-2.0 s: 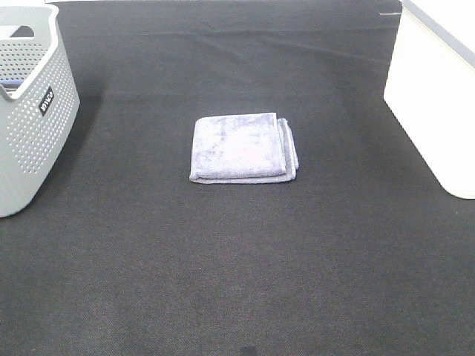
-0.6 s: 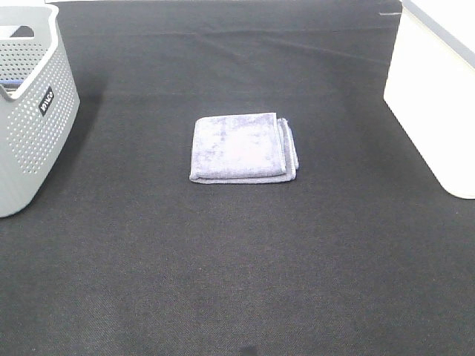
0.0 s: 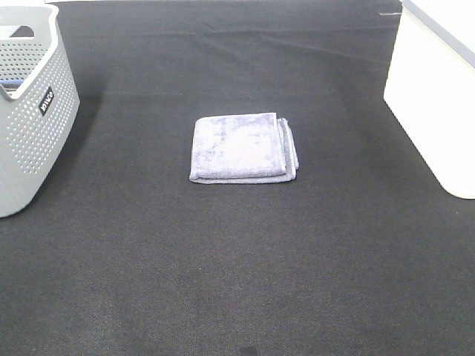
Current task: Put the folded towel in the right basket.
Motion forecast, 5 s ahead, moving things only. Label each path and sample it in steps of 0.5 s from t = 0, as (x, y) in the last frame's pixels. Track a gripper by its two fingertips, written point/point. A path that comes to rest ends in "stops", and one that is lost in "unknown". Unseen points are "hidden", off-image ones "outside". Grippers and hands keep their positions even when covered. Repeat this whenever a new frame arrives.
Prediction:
black robot gripper: outside outside outside outside outside outside outside (340, 19)/(386, 24) (296, 68)/(340, 81) (281, 104)/(321, 119) (272, 135)/(308, 148)

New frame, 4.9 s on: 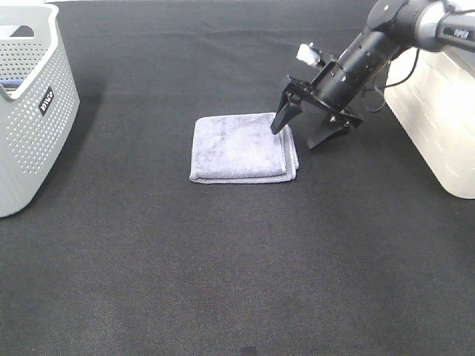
folded lavender towel: (243, 148) (243, 148) (244, 147) (277, 111) (341, 40) hidden hidden hidden hidden hidden hidden
black robot gripper: (274, 133)/(310, 148) (261, 142)/(299, 153) (270, 145)/(282, 147) (283, 91)/(288, 90) outside outside outside outside outside outside outside

